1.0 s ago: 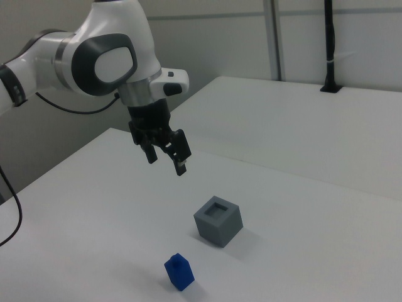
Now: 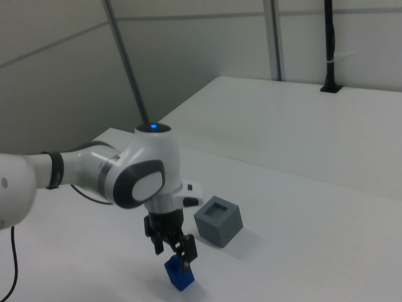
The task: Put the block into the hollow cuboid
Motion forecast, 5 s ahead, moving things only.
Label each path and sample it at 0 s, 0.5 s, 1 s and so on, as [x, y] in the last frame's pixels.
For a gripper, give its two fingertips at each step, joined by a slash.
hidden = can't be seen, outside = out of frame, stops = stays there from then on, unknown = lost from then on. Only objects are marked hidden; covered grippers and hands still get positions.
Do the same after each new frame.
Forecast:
blue block: [180, 272] [180, 272] [181, 271] [182, 269] [183, 267] [201, 233] [218, 198] [215, 200] [213, 203] stops
gripper: [186, 269]/[162, 253] [186, 281]/[163, 265] [186, 279]/[167, 264] [190, 275]/[172, 262] [189, 268]/[176, 259] [200, 206]/[186, 201] [224, 197]/[210, 193] [220, 198]/[207, 193] [218, 202]/[205, 196] [215, 207]/[202, 201] [210, 199]/[187, 188]

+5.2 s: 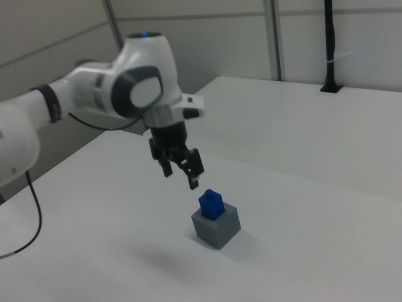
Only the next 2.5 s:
gripper: [194, 188]/[171, 176] [175, 177]/[150, 166] [170, 178]/[145, 166] [161, 177]/[136, 165] stops

